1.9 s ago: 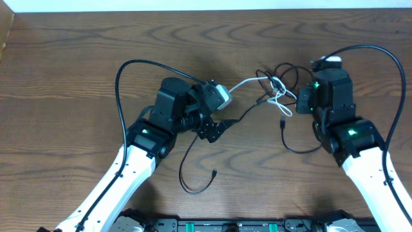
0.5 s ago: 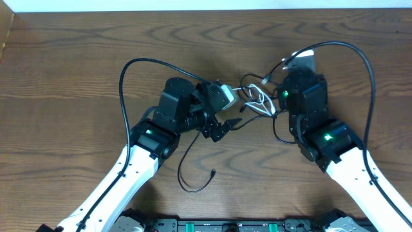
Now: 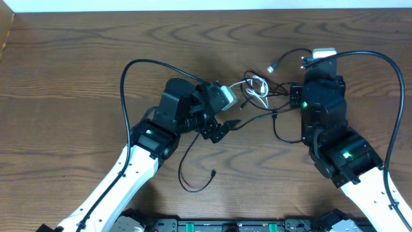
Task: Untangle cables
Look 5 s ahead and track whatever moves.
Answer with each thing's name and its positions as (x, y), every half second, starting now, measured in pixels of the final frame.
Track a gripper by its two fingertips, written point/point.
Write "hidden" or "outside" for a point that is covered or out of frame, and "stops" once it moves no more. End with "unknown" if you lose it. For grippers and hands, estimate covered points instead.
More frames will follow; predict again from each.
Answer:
white cable: (253, 89) (255, 108) (253, 111) (252, 110) (248, 109) (247, 107) (249, 100) (267, 90) (286, 81) (286, 89) (283, 92)
long black cable: (241, 138) (240, 140) (239, 139) (239, 139) (239, 139) (239, 139) (241, 139) (247, 136) (256, 135) (260, 130) (260, 129)
black USB cable: (274, 82) (273, 95) (276, 116) (277, 121) (277, 121) (277, 121) (276, 120) (279, 118) (286, 115) (291, 116) (290, 117)
robot's left gripper: (223, 93)/(239, 120) (218, 94)/(235, 120) (218, 94)/(235, 120) (218, 95)/(235, 121) (203, 92)/(226, 110) (197, 94)/(222, 109) (197, 95)/(222, 111) stops
robot's right gripper: (316, 67)/(316, 67) (326, 101)/(332, 101) (308, 109)/(331, 110) (278, 107)/(296, 106) (260, 109)/(269, 109) (263, 110)/(263, 110) (273, 74)/(273, 74) (311, 58)/(311, 58) (361, 41)/(361, 41) (372, 38)/(372, 38) (354, 46)/(354, 46)

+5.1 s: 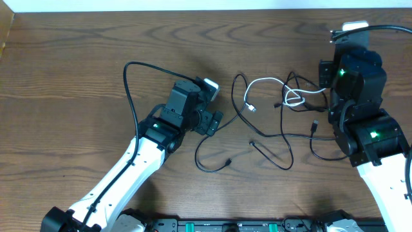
white cable: (283, 93) (279, 97) (276, 99) (275, 99) (271, 98) stops
robot's right gripper: (346, 45)/(346, 45) (283, 66)/(283, 66) (246, 109)/(261, 97) (258, 99)/(283, 94) (270, 102)/(301, 113) (271, 100)/(293, 115) (273, 105)/(288, 118) (281, 104)/(296, 117) (284, 104)/(297, 117) (270, 100)/(282, 114) (260, 99)/(271, 113)

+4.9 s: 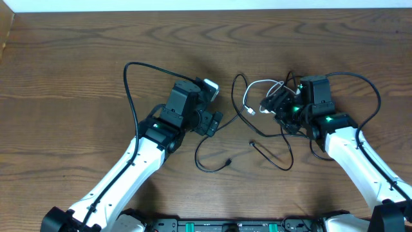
white cable: (271, 96) (271, 97) (272, 98) (272, 99) (272, 99) (271, 99) (271, 98) (272, 95) (274, 92) (276, 83) (280, 65)
black USB cable: (290, 117) (290, 117) (290, 117) (290, 117) (290, 117) (290, 117) (289, 116) (284, 116) (279, 116) (275, 114) (275, 108)
robot's left gripper: (196, 98)/(220, 114) (196, 98)/(220, 114) (196, 98)/(220, 114) (196, 98)/(220, 114) (196, 98)/(220, 114) (196, 98)/(220, 114) (195, 100)/(220, 116) (195, 100)/(220, 116) (206, 92)/(229, 109) (215, 91)/(237, 110) (216, 93)/(238, 112)
robot's right gripper: (263, 101)/(274, 115) (272, 96)/(283, 110) (281, 103)/(292, 117) (286, 107)/(297, 121) (292, 107)/(299, 115) (297, 114)/(297, 114) (292, 109)/(292, 109) (296, 71)/(296, 71) (288, 71)/(288, 71) (285, 57)/(285, 57) (289, 28)/(289, 28)

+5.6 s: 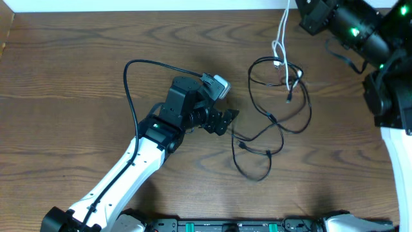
white cable: (284, 44) (263, 50) (261, 93) (258, 91) (254, 85) (251, 76) (251, 68) stops
long black cable: (265, 128) (256, 127) stops
black USB cable: (275, 101) (261, 110) (264, 119) (264, 119) (263, 118) (262, 118) stops
robot's left gripper: (216, 93)/(238, 112) (216, 93)/(238, 112) (216, 93)/(237, 112) (215, 94)/(237, 113) (217, 99)/(238, 117) (236, 88)/(247, 96) (232, 87)/(255, 89) (233, 89)/(254, 87) (240, 92)/(260, 87) (237, 89)/(248, 85) (246, 85)/(247, 85)
robot's right gripper: outside (292, 13)/(292, 13) (287, 54)/(287, 54) (282, 50)/(282, 50) (275, 47)/(275, 47) (265, 34)/(265, 34) stops

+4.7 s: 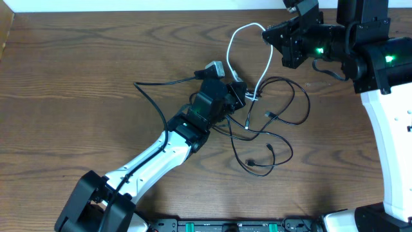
white cable: (249, 69) (254, 66) (206, 85) (159, 104) (133, 111) (144, 99) (158, 90) (163, 85) (164, 85) (172, 81) (209, 50)
long black cable: (254, 128) (254, 128) (236, 131) (218, 134) (207, 136) stops
black USB cable: (260, 117) (260, 117) (234, 113) (207, 108) (191, 106) stops
robot's left gripper: (244, 84)/(245, 84) (246, 85)/(247, 85) (184, 72)/(185, 71) (126, 68)/(127, 67) (126, 46)/(127, 46) (149, 36)/(150, 36) (157, 42)/(158, 43) (158, 42)/(158, 43) (167, 46)/(168, 47) (168, 46)/(169, 47) (168, 53)/(183, 63)
robot's right gripper: (265, 35)/(265, 35) (277, 30)/(277, 30) (332, 34)/(332, 34) (368, 39)/(368, 39) (365, 40)/(365, 40) (315, 48)/(324, 45) (237, 83)/(246, 60) (185, 113)/(187, 82) (155, 105)/(158, 83) (158, 88)/(158, 88) (220, 31)/(220, 31)

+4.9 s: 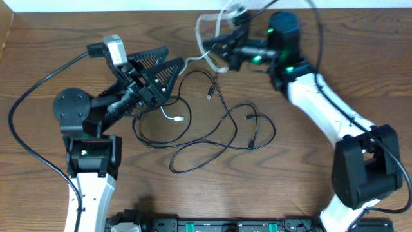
white cable: (201, 57) (251, 33) (279, 30) (289, 35) (299, 40) (312, 48) hidden hidden hidden hidden (411, 104)
long black cable: (207, 136) (209, 136) (212, 135) (214, 134) (217, 134) stops
black USB cable: (191, 106) (207, 102) (223, 97) (232, 94) (242, 90) (245, 89) stops
robot's left gripper: (167, 49)/(182, 60) (172, 64)/(188, 70) (173, 64)/(189, 69) (195, 71)/(211, 80) (201, 75)/(217, 82) stops
robot's right gripper: (205, 43)/(205, 43) (273, 4)/(273, 4) outside outside outside (317, 11)/(317, 11) (402, 38)/(402, 38) outside outside outside outside

